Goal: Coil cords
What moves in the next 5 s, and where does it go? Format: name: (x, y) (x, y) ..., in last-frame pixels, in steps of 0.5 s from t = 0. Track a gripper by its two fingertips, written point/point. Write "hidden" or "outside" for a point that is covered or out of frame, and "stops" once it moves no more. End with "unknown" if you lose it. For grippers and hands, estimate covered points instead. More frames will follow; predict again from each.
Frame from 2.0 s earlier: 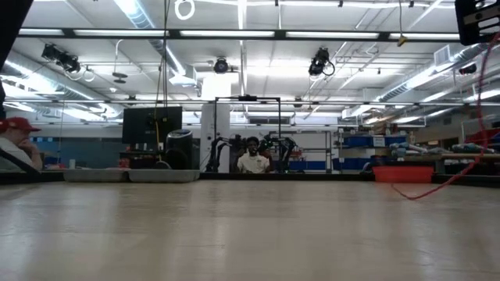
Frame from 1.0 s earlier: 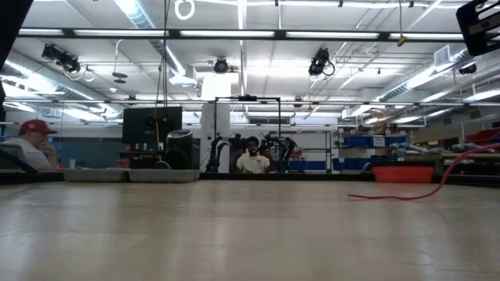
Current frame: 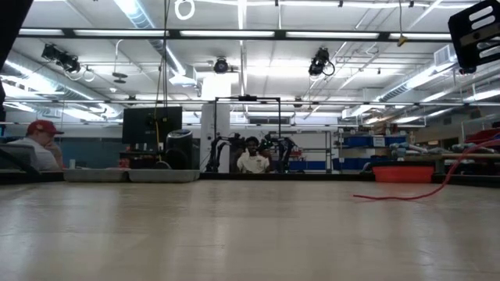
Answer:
red cord: (442, 180) (461, 141) (417, 109) (437, 108) (456, 106) hidden hidden hidden hidden hidden hidden
robot's left gripper: outside outside outside outside outside (390, 30)/(390, 30) outside outside outside outside outside
robot's right gripper: outside (457, 26)/(457, 26) outside outside outside outside (469, 2)/(458, 5) (475, 59)/(464, 63) (494, 31)/(479, 39) outside/(434, 1) (455, 5)/(441, 14)

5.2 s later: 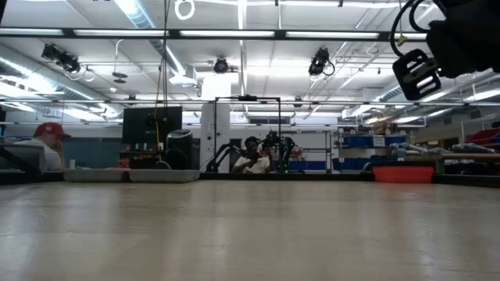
red cord: hidden hidden (495, 113) (482, 64) (457, 40) (422, 26) (361, 41) (354, 17) hidden (398, 30) (418, 19)
black spool: hidden hidden hidden hidden hidden hidden hidden hidden hidden (399, 9) (410, 19)
robot's left gripper: outside outside outside outside outside outside outside outside outside outside (370, 4)/(370, 4)
robot's right gripper: (451, 19)/(438, 28) outside/(473, 15) outside/(483, 23) (495, 25)/(464, 44) (470, 1)/(469, 1) outside outside outside outside outside outside

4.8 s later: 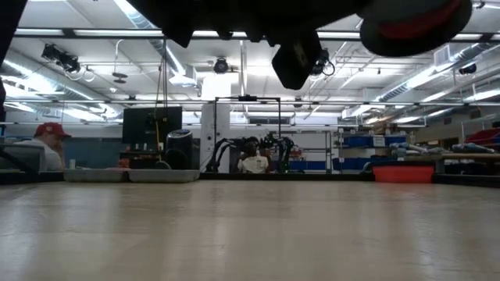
red cord: (418, 25) (418, 11) hidden (355, 13) (348, 22) (344, 28) stops
black spool: (416, 21) (402, 16) hidden (367, 5) (363, 8) stops
robot's right gripper: outside (451, 38)/(435, 45) outside/(486, 52) (495, 75)/(480, 77) outside outside outside outside outside outside outside

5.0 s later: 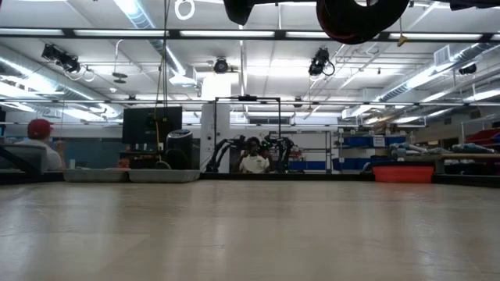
red cord: (342, 25) hidden hidden hidden (376, 16) (371, 26) (368, 36) (374, 29) (378, 22) (381, 23) (391, 19)
black spool: (362, 9) hidden hidden hidden hidden (375, 4) (376, 5) (382, 3) hidden hidden hidden
robot's right gripper: outside outside outside (470, 93)/(460, 96) outside outside outside outside outside outside outside

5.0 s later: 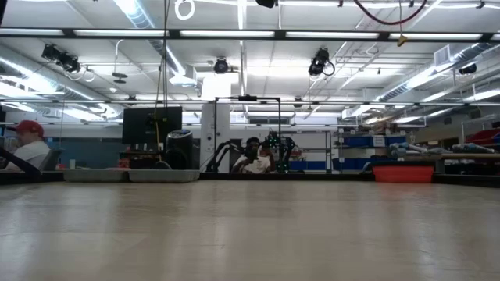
red cord: (391, 19) (373, 16) (364, 14) (360, 17) (355, 19) (358, 19) (359, 18) (360, 16) (365, 15) (361, 8) hidden
black spool: hidden (382, 2) (367, 5) hidden hidden hidden hidden hidden hidden hidden hidden

